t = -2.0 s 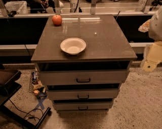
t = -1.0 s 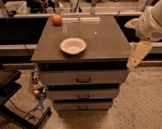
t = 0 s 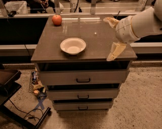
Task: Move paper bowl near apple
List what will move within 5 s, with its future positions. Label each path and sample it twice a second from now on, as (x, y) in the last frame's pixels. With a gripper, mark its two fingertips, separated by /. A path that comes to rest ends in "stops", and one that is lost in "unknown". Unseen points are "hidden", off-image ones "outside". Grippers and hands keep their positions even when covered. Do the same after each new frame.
white paper bowl: (73, 46) (73, 46) (73, 46) (73, 46) (72, 45) (70, 42) (68, 40) (68, 38) (69, 36) (69, 26) (68, 21)
robot gripper: (104, 20)/(107, 60) (102, 21)/(104, 61) (95, 23)/(95, 62) (89, 22)/(89, 60) (84, 26)/(83, 55) (79, 31)/(78, 49) (74, 36)/(73, 44) (73, 36)/(73, 42) (72, 37)/(72, 41) (73, 27)/(73, 31) (71, 20)/(72, 24)

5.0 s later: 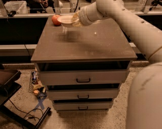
white paper bowl: (68, 21) (68, 17) (68, 14) (75, 17) (77, 20) (77, 21) (77, 23) (77, 23) (77, 23) (78, 23) (79, 23)
robot gripper: (71, 20)/(72, 24) (72, 16)/(73, 20) (72, 14)/(73, 17) (77, 17)/(78, 20) (78, 19)/(79, 22) (78, 18)/(79, 25) (76, 13)/(80, 31) (76, 8)/(81, 34) (77, 12)/(80, 33) (83, 13)/(84, 20) (86, 10)/(87, 19)

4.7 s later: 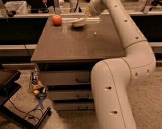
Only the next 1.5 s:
robot gripper: (85, 13)/(85, 16) (87, 9)/(87, 20) (90, 4)/(90, 25) (91, 1)/(91, 27)

